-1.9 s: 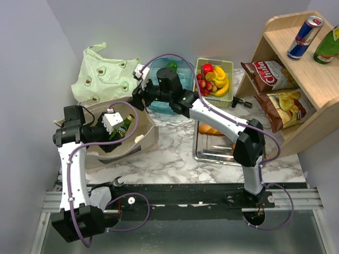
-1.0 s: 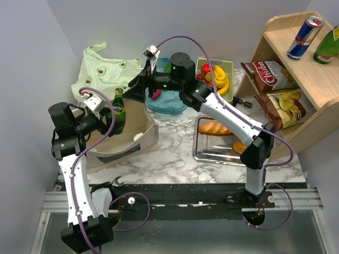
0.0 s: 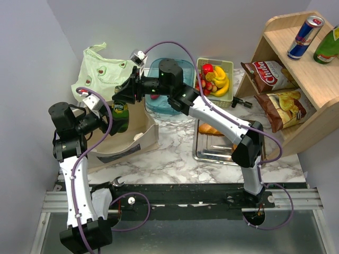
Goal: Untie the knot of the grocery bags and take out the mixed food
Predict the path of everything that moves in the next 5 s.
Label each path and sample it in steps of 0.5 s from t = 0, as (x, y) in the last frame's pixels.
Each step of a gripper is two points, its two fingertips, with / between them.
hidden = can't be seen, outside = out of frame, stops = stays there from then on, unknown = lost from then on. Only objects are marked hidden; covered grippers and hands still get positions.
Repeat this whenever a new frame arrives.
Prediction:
green glass bottle: (120, 111) (123, 108) (136, 97) (202, 67) (264, 52) (305, 56) (324, 61) (333, 65) hidden (334, 67) (334, 68)
robot's left gripper: (117, 108)/(127, 118) (114, 108)/(127, 119) (109, 108)/(122, 118) (105, 110)/(117, 118) (112, 108)/(124, 117) (115, 108)/(126, 116) (115, 106)/(126, 114) (115, 104)/(126, 112) (115, 104)/(126, 112) (115, 104)/(126, 112) (114, 107)/(126, 116)
robot's right gripper: (112, 98)/(114, 93) (116, 99)/(119, 94) (126, 80)/(130, 76) (194, 41)/(200, 35) (267, 34)/(277, 32) (330, 25)/outside outside outside outside outside (326, 3)/outside

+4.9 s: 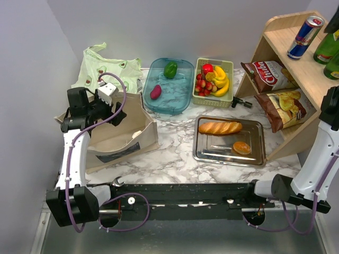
beige canvas tote bag: (112, 130) (112, 131) (112, 131) (117, 131) (123, 132) (137, 133) (150, 133) (150, 134) (150, 134) (150, 133) (148, 131)
green avocado-print plastic bag: (106, 78) (106, 78) (106, 78) (106, 78) (106, 78) (108, 83) (111, 87) (125, 93) (148, 107) (160, 124) (155, 137)
robot's left gripper: (113, 105)/(126, 114) (120, 117)/(130, 128) (121, 124)/(131, 137) (103, 99)/(120, 111) (73, 63)/(96, 70) (85, 80)/(103, 83) (103, 99)/(104, 100) (97, 55)/(97, 55) (142, 115)/(142, 116) (142, 147)/(142, 148) (122, 149)/(124, 156)
robot's right gripper: outside (252, 40)/(262, 41) (144, 80)/(154, 64) (132, 100)/(136, 86) (154, 109)/(154, 109) (179, 108)/(179, 108) (180, 107)/(180, 107) (181, 110)/(181, 109) (179, 109)/(179, 109) (178, 106)/(178, 105) (177, 104)/(178, 103)

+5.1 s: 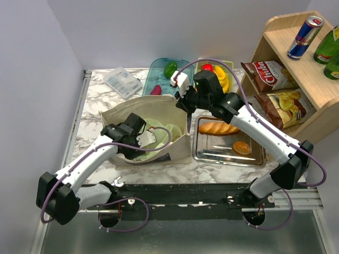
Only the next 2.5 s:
beige canvas tote bag: (148, 131) (148, 131) (150, 132) (142, 135) (105, 121) (90, 116)
green avocado-print plastic bag: (154, 140) (146, 140) (150, 140) (143, 139) (103, 124) (86, 117)
robot's left gripper: (120, 142)/(126, 156) (129, 121)/(139, 140) (107, 95)/(127, 110) (117, 111)/(117, 111) (44, 110)/(50, 110) (38, 96)/(66, 97)
robot's right gripper: (177, 104)/(178, 104) (178, 105)/(178, 104) (175, 107)/(181, 98) (173, 108)/(184, 92) (174, 106)/(187, 88) (176, 103)/(190, 87)

